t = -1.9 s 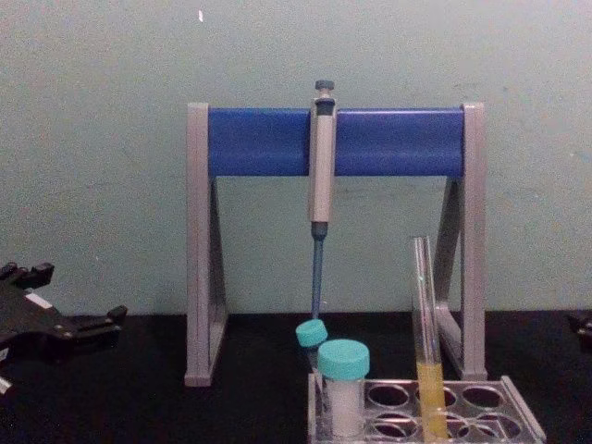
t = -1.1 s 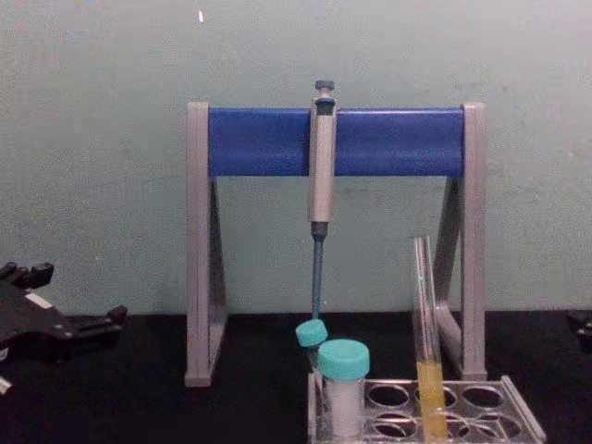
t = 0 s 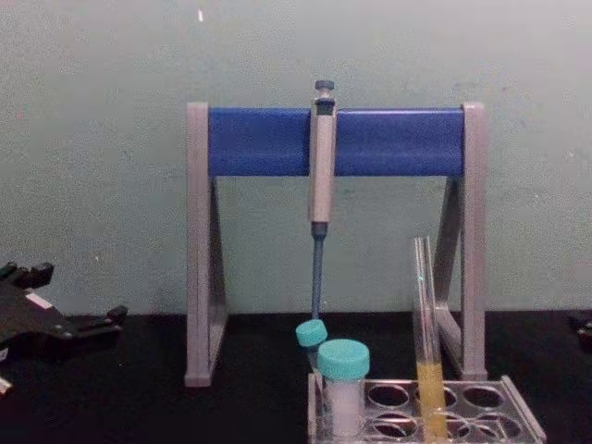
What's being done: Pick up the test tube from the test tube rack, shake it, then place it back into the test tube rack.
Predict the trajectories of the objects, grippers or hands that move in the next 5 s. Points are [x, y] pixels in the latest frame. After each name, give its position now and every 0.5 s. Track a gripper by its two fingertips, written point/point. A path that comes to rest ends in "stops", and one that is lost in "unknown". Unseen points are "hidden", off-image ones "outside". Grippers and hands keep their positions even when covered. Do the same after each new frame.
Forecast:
robot's right gripper: [574, 317]/outside [574, 317]/outside [574, 317]/outside [563, 317]/outside [496, 328]/[561, 296] [436, 326]/[497, 298] [396, 328]/[454, 301] [380, 325]/[436, 298] [384, 323]/[433, 300] [399, 316]/[422, 305] [405, 313]/[419, 307]

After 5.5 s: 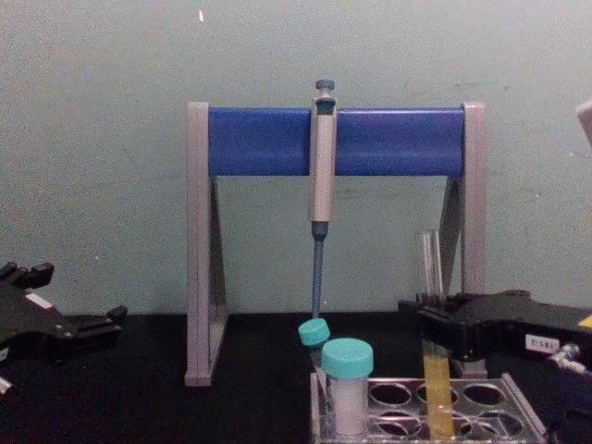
glass test tube with yellow liquid: [436, 348] [438, 294] [440, 239] [440, 196] [443, 199] [470, 212] [422, 208] [421, 198] [461, 200] [484, 204] [413, 200]
robot's right gripper: [406, 309]/[420, 303] [411, 281]/[425, 275] [415, 213]/[429, 208] [412, 158]/[426, 153] [419, 160]/[434, 155] [451, 176]/[466, 171] [387, 166]/[402, 161] [397, 158]/[411, 154] [434, 159]/[449, 155] [457, 165]/[473, 160] [386, 160]/[401, 156]

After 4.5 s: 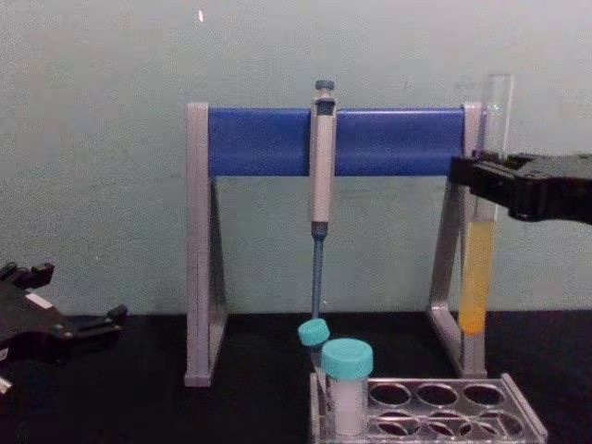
glass test tube with yellow liquid: [484, 204] [413, 200] [415, 194] [447, 191] [474, 194] [470, 216] [400, 210] [420, 202] [428, 198] stops
robot's right gripper: [457, 165]/[473, 160] [386, 160]/[401, 156] [395, 158]/[410, 153] [423, 155]/[438, 151] [449, 158]/[464, 153] [441, 175]/[457, 170] [371, 172]/[385, 167] [394, 166]/[409, 162] [403, 163]/[418, 159] stops

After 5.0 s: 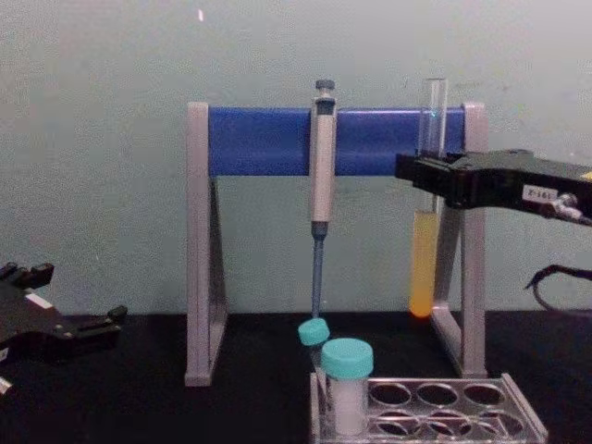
glass test tube with yellow liquid: [427, 198] [439, 199] [450, 223] [453, 254] [448, 270] [443, 290] [441, 318] [446, 337] [443, 350] [440, 353] [433, 352]
robot's right gripper: [402, 162]/[417, 158] [410, 160]/[425, 156] [424, 180]/[438, 175] [425, 217]/[439, 211] [420, 228]/[435, 222] [416, 251]/[431, 245] [417, 279]/[431, 273] [421, 298]/[436, 291] [418, 313]/[432, 307] [416, 317]/[431, 311] [405, 320]/[437, 305]

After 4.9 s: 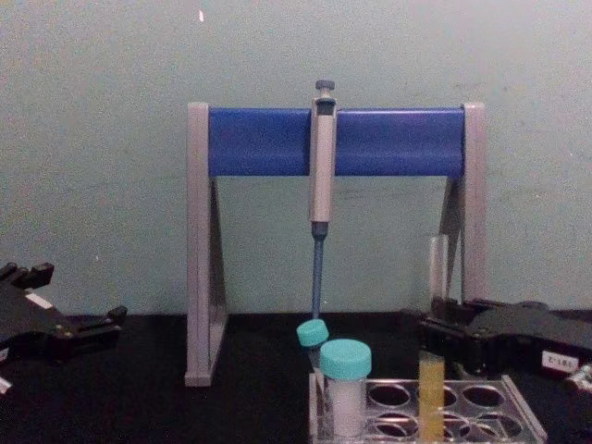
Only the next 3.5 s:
robot's right gripper: [408, 318]/[435, 306] [394, 325]/[448, 300] [392, 325]/[451, 298] [458, 325]/[521, 296] [546, 319]/outside [559, 383]/outside [534, 402]/outside [535, 402]/outside

